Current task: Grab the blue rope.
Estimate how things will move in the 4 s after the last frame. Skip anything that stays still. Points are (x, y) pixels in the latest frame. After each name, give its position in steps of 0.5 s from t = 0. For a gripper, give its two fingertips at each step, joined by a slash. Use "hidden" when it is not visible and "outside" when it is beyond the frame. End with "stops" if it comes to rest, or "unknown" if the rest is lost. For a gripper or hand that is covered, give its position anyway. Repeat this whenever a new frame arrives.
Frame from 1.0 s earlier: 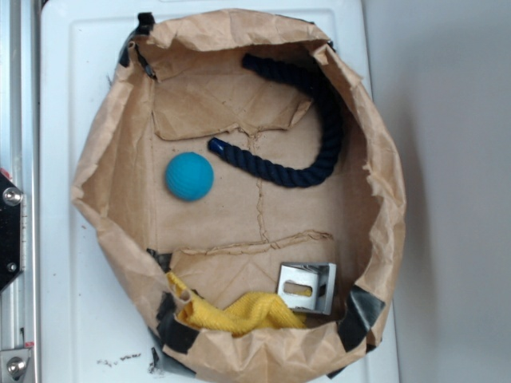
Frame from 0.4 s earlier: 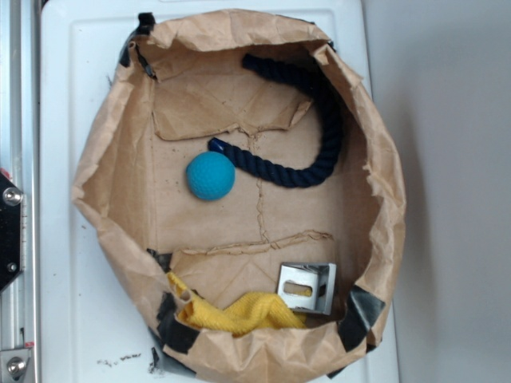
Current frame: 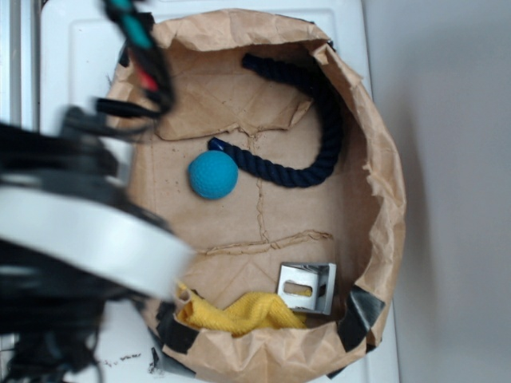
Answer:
teal dimpled ball: (213, 175) hidden (213, 175) (218, 178) (225, 182) (232, 187) (237, 184) (240, 183) (236, 180)
brown paper bag: (242, 196) (242, 196) (242, 196) (243, 198) (244, 202) (246, 205) (239, 209) stops
black robot gripper: (84, 291)/(118, 166) (188, 245)/(215, 132) (216, 207)/(240, 101) (230, 209)/(254, 105) (254, 213)/(277, 112) (279, 216)/(300, 120) (298, 214)/(319, 124) (304, 211)/(325, 126) (299, 211)/(318, 124)

